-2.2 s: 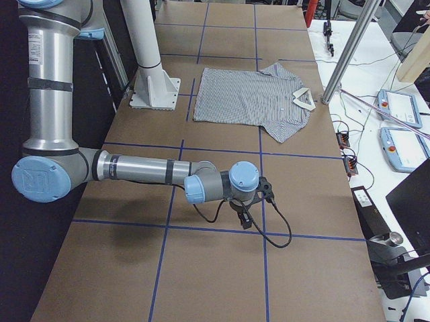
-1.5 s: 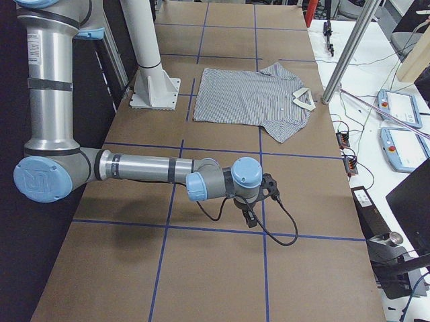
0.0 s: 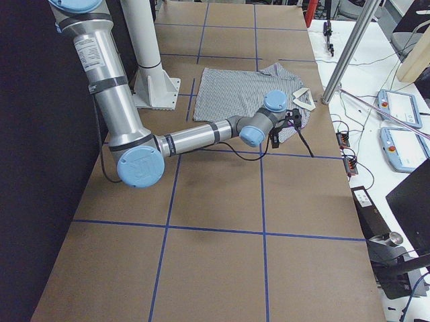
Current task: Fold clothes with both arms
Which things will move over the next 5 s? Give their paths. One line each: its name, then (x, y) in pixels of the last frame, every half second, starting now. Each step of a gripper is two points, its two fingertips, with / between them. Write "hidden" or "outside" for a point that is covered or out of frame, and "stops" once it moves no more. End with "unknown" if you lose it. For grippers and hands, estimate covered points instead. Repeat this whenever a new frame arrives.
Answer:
robot's right gripper: (272, 129)/(274, 147) (279, 121)/(278, 134) (285, 131)/(284, 141) (284, 135)/(283, 143) (281, 139)/(281, 146) (281, 143)/(281, 143) (283, 136)/(283, 136) (284, 136)/(283, 139) (284, 137)/(283, 145) (283, 140)/(283, 145) (284, 137)/(284, 137)

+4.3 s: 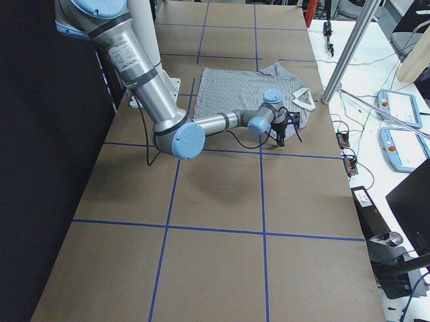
robot's left gripper: outside outside outside outside outside outside (259, 3)/(256, 5) (270, 30)/(271, 35) (278, 48)/(278, 54) (277, 59)/(277, 63) (274, 63)/(274, 67)
robot's right gripper: (284, 138)/(283, 146) (283, 141)/(283, 142) (285, 126)/(285, 126) (285, 111)/(285, 111) (286, 110)/(286, 110) (288, 106)/(287, 112) (293, 98)/(293, 111) (296, 113)/(299, 129) (288, 123)/(293, 141) stops

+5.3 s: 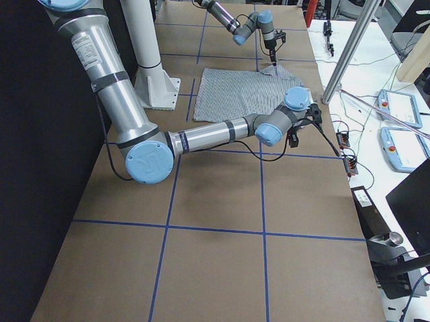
robot's left gripper: (274, 64)/(274, 67) (277, 66)/(277, 66) (277, 68)/(277, 68) (275, 77)/(275, 77) (280, 78)/(280, 78) (274, 74)/(275, 78) (261, 65)/(262, 68) stops
robot's right gripper: (287, 125)/(291, 144) (287, 127)/(291, 145) (286, 129)/(291, 148) (285, 132)/(290, 150) (284, 132)/(288, 150) (277, 122)/(279, 138) (237, 101)/(233, 115) (206, 101)/(199, 111) (200, 109)/(192, 118) (200, 111)/(193, 119) (200, 113)/(195, 119)

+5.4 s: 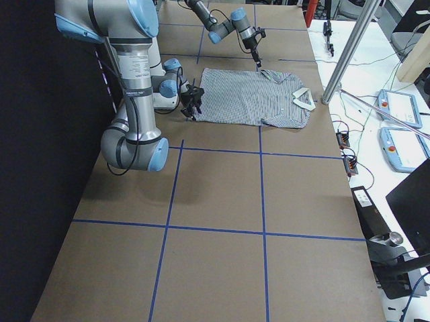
robot's left gripper: (259, 65)/(260, 68) (259, 65)/(260, 68) (251, 65)/(253, 68) (221, 66)/(223, 69) (204, 67)/(206, 72) (204, 69)/(205, 73) (205, 70)/(206, 73) (205, 70)/(205, 70) (203, 67)/(203, 67) (193, 63)/(193, 63) (210, 61)/(210, 62)
robot's right gripper: (200, 114)/(195, 121) (198, 117)/(196, 120) (197, 113)/(197, 113) (197, 111)/(197, 111) (197, 111)/(197, 112) (197, 112)/(197, 112) (197, 111)/(197, 112) (196, 112)/(196, 112) (193, 113)/(193, 113) (182, 113)/(182, 113) (204, 102)/(204, 102)

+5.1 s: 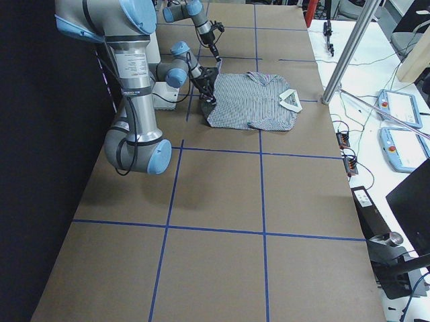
striped polo shirt: (251, 101) (257, 101) (262, 101) (267, 101) (267, 101) (267, 101) (267, 101) (267, 101) (267, 101) (267, 101) (256, 106)
robot's left gripper: (219, 62)/(219, 62) (254, 64)/(254, 64) (270, 62)/(271, 62) (274, 68)/(274, 68) (275, 68)/(276, 69) (278, 64)/(279, 65) (277, 61)/(278, 61) stops
robot's right gripper: (215, 102)/(215, 102) (257, 111)/(257, 111) (281, 118)/(281, 118) (284, 122)/(284, 122) (286, 121)/(285, 122) (281, 107)/(279, 114) (255, 109)/(251, 119) (246, 117)/(242, 127) (244, 124)/(241, 130) (241, 125)/(241, 125) (230, 124)/(230, 124)

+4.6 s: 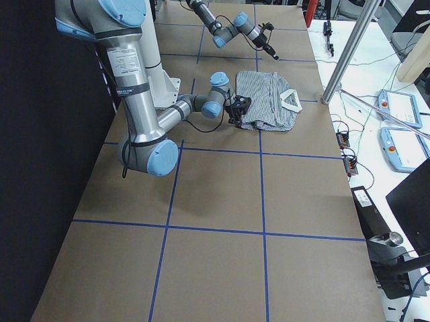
striped polo shirt: (267, 101) (255, 107) (241, 111) (226, 113) (218, 115) (218, 115) (220, 114) (232, 106) (244, 97) (255, 91) (254, 92)
robot's left gripper: (276, 60)/(277, 60) (276, 60)/(277, 60) (275, 60)/(277, 61) (260, 58)/(262, 58) (228, 74)/(231, 75) (222, 80)/(225, 83) (224, 82)/(225, 83) (237, 74)/(237, 74) (273, 67)/(273, 67) (291, 65)/(292, 67) (278, 56)/(280, 57)
robot's right gripper: (241, 124)/(241, 124) (227, 124)/(227, 124) (187, 113)/(187, 113) (176, 102)/(171, 110) (211, 90)/(204, 106) (219, 92)/(212, 108) (219, 94)/(213, 110) (220, 95)/(213, 111) (221, 94)/(214, 110) (223, 92)/(216, 107) (234, 85)/(230, 98)

